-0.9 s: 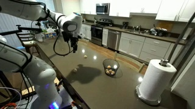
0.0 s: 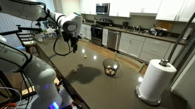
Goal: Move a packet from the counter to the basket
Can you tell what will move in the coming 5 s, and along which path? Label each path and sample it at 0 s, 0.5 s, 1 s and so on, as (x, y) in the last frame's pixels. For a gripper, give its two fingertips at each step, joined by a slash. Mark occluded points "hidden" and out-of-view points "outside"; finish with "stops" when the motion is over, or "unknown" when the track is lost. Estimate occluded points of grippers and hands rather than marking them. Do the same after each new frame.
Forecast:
gripper: (74, 53)/(72, 47) (75, 55)/(73, 50) (78, 60)/(76, 56) (80, 63)/(79, 59) (80, 66)/(78, 63) (77, 72)/(76, 67) (76, 71)/(74, 66) (77, 72)/(75, 67) (77, 73)/(75, 69) (76, 72)/(76, 70) (75, 71)/(75, 69)

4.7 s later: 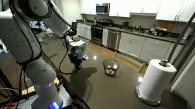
small pale wrapped packet: (76, 71) (78, 66) (81, 61) (86, 56) (92, 52) (97, 52) (102, 53) (106, 54) (109, 55) (110, 59) (108, 66)
gripper: (76, 72)/(75, 70) (76, 70)/(75, 68) (81, 63)/(80, 61) (87, 55)/(86, 54) (92, 53)/(92, 52) (98, 53)/(98, 52) (102, 54)/(102, 53) (107, 55)/(107, 54) (110, 57)/(110, 56) (111, 58)/(112, 56) (112, 58)/(112, 54)

